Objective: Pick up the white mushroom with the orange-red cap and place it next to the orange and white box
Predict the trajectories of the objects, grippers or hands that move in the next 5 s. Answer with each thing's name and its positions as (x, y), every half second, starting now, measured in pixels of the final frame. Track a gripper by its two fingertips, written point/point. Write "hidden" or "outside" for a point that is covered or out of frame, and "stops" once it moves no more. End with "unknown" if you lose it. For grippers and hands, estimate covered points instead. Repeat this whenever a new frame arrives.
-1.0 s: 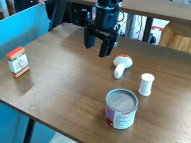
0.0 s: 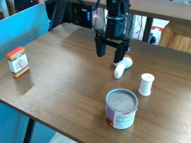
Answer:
white mushroom with orange-red cap: (122, 65) (122, 65) (122, 65) (122, 65) (117, 58) (94, 54) (63, 59) (40, 65) (53, 72) (52, 75) (52, 75)
black robot gripper: (101, 56)/(117, 62) (106, 63)/(122, 70) (108, 71)/(125, 79) (110, 74)/(121, 80) (107, 70)/(113, 72) (83, 65)/(89, 68) (50, 70)/(56, 72) (26, 75)/(32, 78) (39, 81)/(44, 85) (41, 69)/(51, 74) (69, 53)/(82, 61)

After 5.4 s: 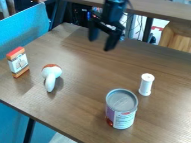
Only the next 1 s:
black robot gripper: (92, 40)/(107, 50) (117, 54)/(132, 65) (126, 61)/(141, 73)

